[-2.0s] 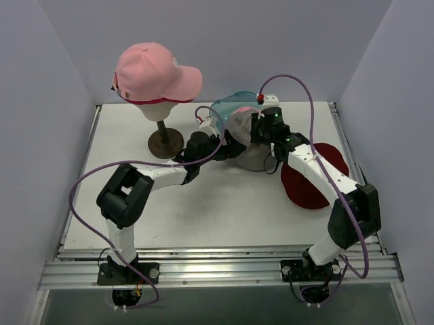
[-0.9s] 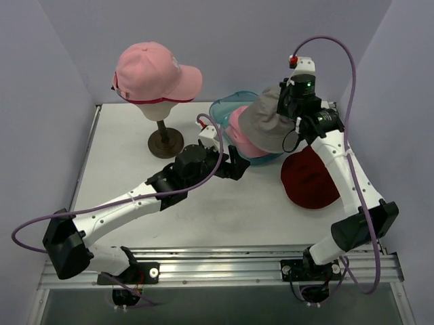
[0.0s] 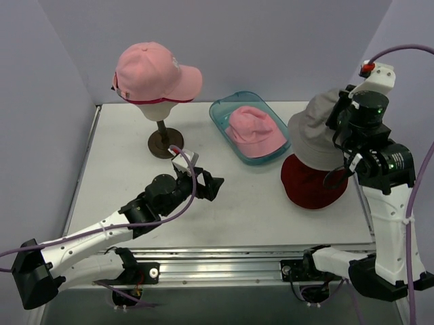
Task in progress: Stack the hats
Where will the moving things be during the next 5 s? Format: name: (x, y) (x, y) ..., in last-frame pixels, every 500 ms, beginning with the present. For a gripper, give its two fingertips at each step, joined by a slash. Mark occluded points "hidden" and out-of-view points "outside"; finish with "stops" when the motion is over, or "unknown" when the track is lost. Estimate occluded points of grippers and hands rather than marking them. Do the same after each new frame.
grey bucket hat: (321, 130) (312, 158) (312, 166) (315, 170) (315, 170) (317, 170) (317, 170) (314, 173) (313, 174) (309, 175) (292, 179)
dark red bucket hat: (315, 176) (315, 176) (315, 176) (314, 176) (314, 177) (315, 176) (315, 176) (313, 176) (312, 176) (308, 177) (291, 181)
robot's left gripper: (203, 169)/(223, 178) (202, 169)/(222, 178) (200, 168)/(221, 177) (200, 168)/(221, 177) (231, 156)/(251, 166) (266, 165)/(283, 173) (280, 166)/(295, 173) (258, 161)/(275, 169) (229, 154)/(250, 163) (205, 161)/(227, 172) (196, 159)/(218, 169)
robot's right gripper: (335, 106)/(339, 107) (325, 133)/(328, 134) (327, 140)/(330, 141) (330, 152)/(335, 154) (324, 140)/(346, 151) (348, 128)/(370, 147) (331, 144)/(351, 160) (324, 151)/(344, 165) (324, 151)/(345, 167) (319, 146)/(339, 162) (298, 151)/(318, 162)

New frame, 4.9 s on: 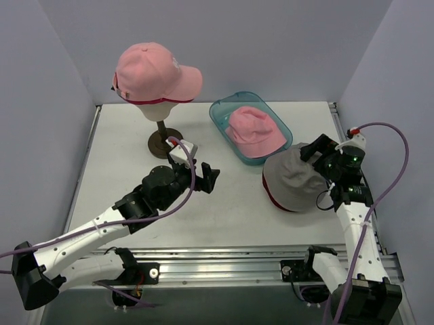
grey bucket hat: (296, 177) (278, 185) (243, 187) stops
dark red bucket hat: (295, 179) (277, 187) (242, 190) (237, 190) stops
robot's left gripper: (197, 160)/(219, 169) (199, 162)/(220, 171) (194, 182)/(211, 186) (193, 185)/(208, 187) (199, 185)/(210, 186) (203, 184)/(212, 185) (205, 186)/(209, 186) (208, 187)/(208, 187) stops
robot's right gripper: (302, 149)/(323, 161) (280, 156)/(301, 165) (234, 159)/(256, 162) (256, 139)/(276, 144) (276, 175)/(281, 179) (270, 182)/(274, 186) (269, 180)/(274, 184) (268, 183)/(273, 187) stops

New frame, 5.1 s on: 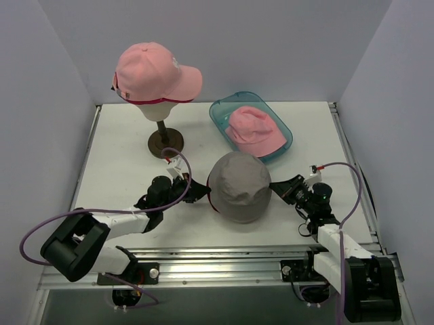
pink bucket hat: (255, 131) (255, 131) (255, 131) (255, 131) (255, 131) (258, 124) (262, 111) (260, 114) (248, 146) (246, 168) (245, 175)
robot's left gripper: (210, 188)/(210, 188) (209, 187)/(209, 187) (188, 171)/(203, 171) (174, 155)/(194, 157) (170, 177)/(189, 180) (165, 174)/(185, 177) stops
robot's right gripper: (271, 184)/(272, 185) (271, 183)/(273, 184) (281, 170)/(288, 174) (284, 129)/(292, 133) (261, 117)/(273, 117) (251, 124)/(253, 124) (269, 81)/(271, 81) (273, 87)/(275, 87) (247, 130)/(250, 130) (250, 149)/(252, 148) (251, 167)/(259, 165)

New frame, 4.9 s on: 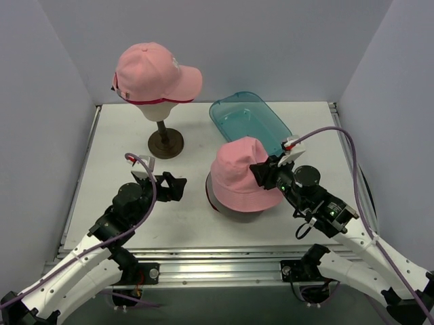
robot's left gripper: (165, 175)/(185, 178) (185, 172)/(203, 174) (191, 172)/(208, 173) (196, 167)/(213, 168) (198, 166)/(214, 166) (196, 165)/(212, 164) (197, 163)/(212, 163) (203, 166)/(215, 165) (207, 165)/(213, 164) (205, 163)/(208, 163) (207, 166)/(210, 166)
robot's right gripper: (251, 165)/(256, 164) (262, 170)/(275, 173) (280, 178)/(288, 190) (275, 188)/(281, 199) (278, 188)/(279, 192) (281, 187)/(282, 188) (278, 187)/(279, 188) stops

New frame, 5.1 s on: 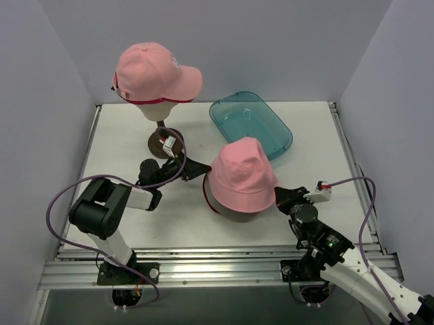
grey bucket hat: (237, 186) (237, 186) (237, 186) (235, 184) (234, 185) (233, 185) (233, 184) (233, 180) stops
pink bucket hat: (243, 175) (243, 175) (243, 176) (241, 177) (239, 177) (237, 178) (235, 176) (234, 172) stops
robot's left gripper: (208, 168)/(211, 167) (209, 170)/(212, 169) (210, 168)/(212, 167) (210, 165)/(211, 165) (209, 166)/(209, 166) (210, 169)/(210, 169) (210, 170)/(211, 170) (207, 176)/(207, 176) (192, 173)/(201, 174) (192, 160)/(204, 160) (199, 167)/(207, 165)
robot's right gripper: (276, 188)/(277, 189) (276, 188)/(278, 189) (276, 189)/(278, 190) (275, 190)/(277, 191) (270, 191)/(272, 192) (266, 193)/(268, 194) (261, 192)/(263, 193) (265, 173)/(267, 174) (265, 166)/(280, 174) (269, 181)/(277, 190) (262, 190)/(268, 200)

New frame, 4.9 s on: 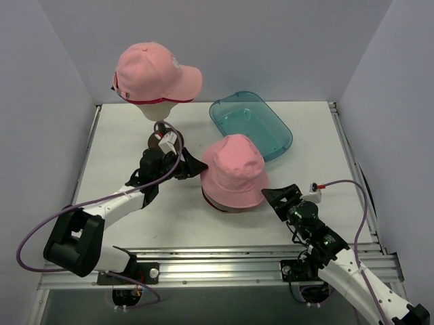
robot's left gripper: (198, 167)/(207, 165) (202, 166)/(204, 166) (195, 172)/(195, 172) (194, 173)/(194, 173) (194, 174)/(194, 174) (189, 175)/(196, 174) (189, 164)/(200, 163) (200, 167)/(201, 166) (200, 180)/(200, 180) (186, 163)/(194, 162) (193, 164)/(201, 163)
robot's right gripper: (263, 191)/(270, 201) (258, 187)/(262, 195) (257, 188)/(258, 190) (257, 190)/(258, 191) (255, 192)/(257, 193) (254, 191)/(255, 192) (259, 192)/(260, 193) (259, 193)/(261, 194) (262, 192)/(264, 193) stops

